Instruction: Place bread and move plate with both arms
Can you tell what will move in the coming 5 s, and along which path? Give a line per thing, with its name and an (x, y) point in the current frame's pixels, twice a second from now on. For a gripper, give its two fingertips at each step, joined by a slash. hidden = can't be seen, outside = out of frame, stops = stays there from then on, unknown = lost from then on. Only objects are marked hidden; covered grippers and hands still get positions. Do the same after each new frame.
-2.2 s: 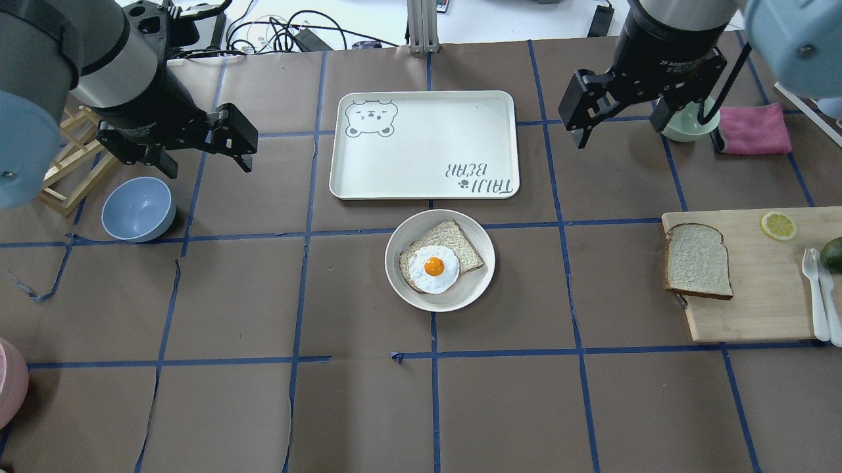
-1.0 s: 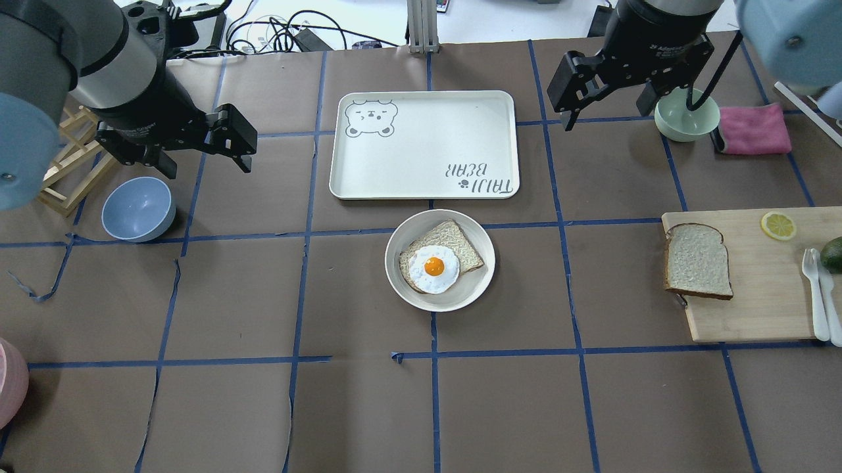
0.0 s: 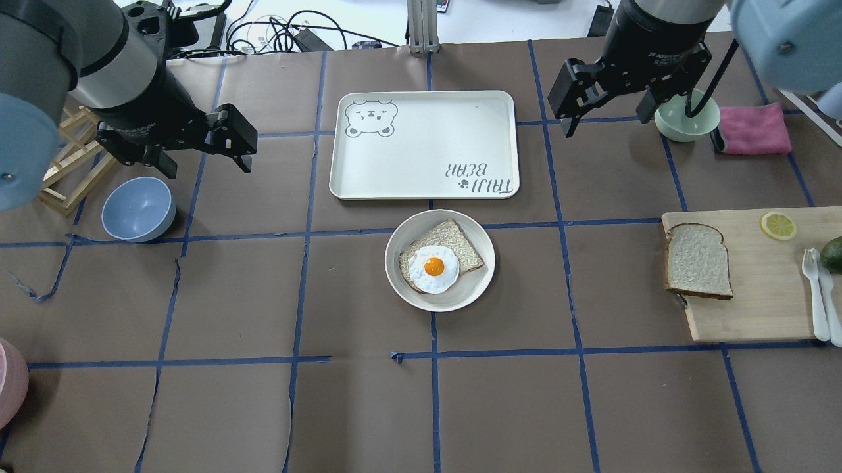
robot's right gripper: (568, 130)/(638, 118) (569, 132)/(638, 120) (569, 131)/(639, 119) (570, 135)/(639, 124) (577, 135)/(647, 125) (578, 138)/(646, 128) (578, 141)/(646, 131) (593, 170)/(658, 160) (620, 233)/(678, 225) (631, 265)/(686, 258) (641, 266)/(696, 258)

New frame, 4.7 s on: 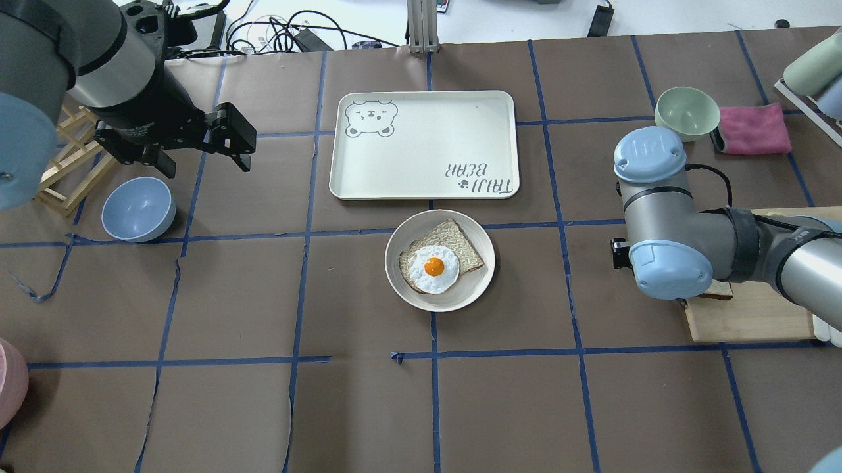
plain bread slice: (699, 261) (699, 261) (699, 261) (699, 261) (702, 261) (709, 261) (708, 260) (689, 245) (627, 196) hidden hidden
robot's right gripper: (637, 267)/(692, 260) (645, 268)/(700, 259) (648, 270)/(700, 262) (659, 271)/(705, 263) (665, 272)/(708, 266) (681, 274)/(694, 273) (681, 271)/(687, 270) (676, 251)/(681, 250) (616, 200)/(620, 198) (516, 188)/(519, 187) (461, 229)/(465, 229)

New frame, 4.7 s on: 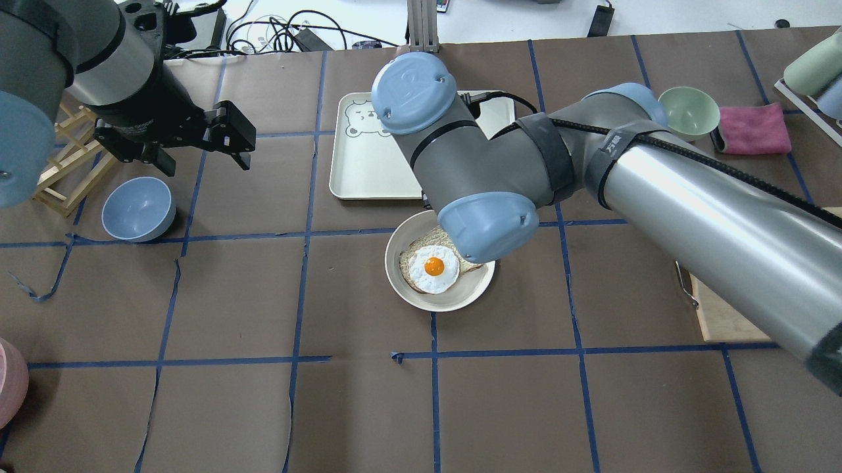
robot's left gripper: (176, 171)/(245, 164) (176, 171)/(245, 164) (176, 171)/(245, 164) (176, 171)/(245, 164) (176, 171)/(245, 164) (176, 171)/(245, 164) (176, 171)/(245, 164) (176, 171)/(245, 164) (177, 172)/(246, 166) (200, 187)/(265, 181) (270, 228)/(327, 222)
robot's right gripper: (479, 207)/(483, 207) (444, 247)/(447, 247) (429, 263)/(433, 263) (437, 259)/(440, 259) (435, 263)/(439, 263) (426, 268)/(432, 269) (409, 261)/(437, 265) (423, 212)/(475, 220) (488, 154)/(548, 149) (539, 108)/(602, 96) (566, 116)/(632, 103)

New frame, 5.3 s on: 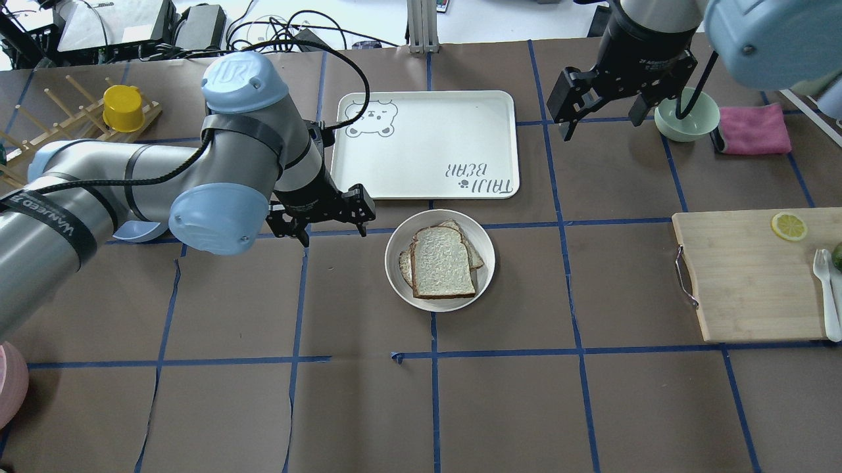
plain bread slice: (443, 263) (443, 263) (443, 263) (443, 263) (444, 259) (445, 249) (448, 204) (440, 165) (433, 135) (429, 138) (428, 139)
round white plate: (439, 260) (439, 260) (439, 260) (439, 260) (439, 256) (438, 246) (442, 202) (435, 165) (428, 135) (424, 138) (422, 141)
bread slice with fried egg: (441, 258) (441, 258) (441, 258) (441, 258) (440, 254) (439, 245) (442, 200) (435, 164) (428, 135) (424, 138) (422, 139)
robot's left gripper: (308, 243)/(361, 233) (344, 263)/(393, 249) (361, 277)/(403, 264) (373, 282)/(405, 271) (388, 278)/(392, 276) (387, 260)/(389, 259) (390, 218)/(392, 217) (380, 181)/(382, 180) (381, 153)/(382, 152) stops

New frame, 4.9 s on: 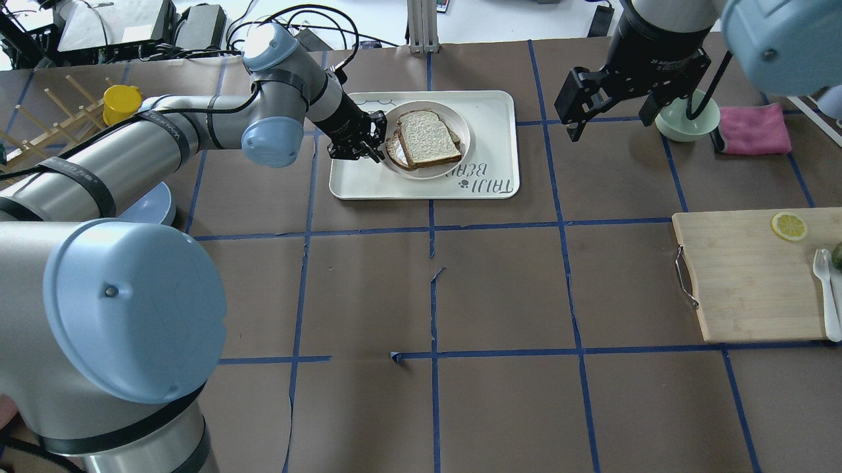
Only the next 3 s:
robot's left gripper: (377, 157)/(379, 155) (357, 150)/(386, 131) (334, 174)/(380, 147) (287, 206)/(342, 186) (248, 177)/(302, 169) (236, 158)/(305, 149) (236, 160)/(304, 155)

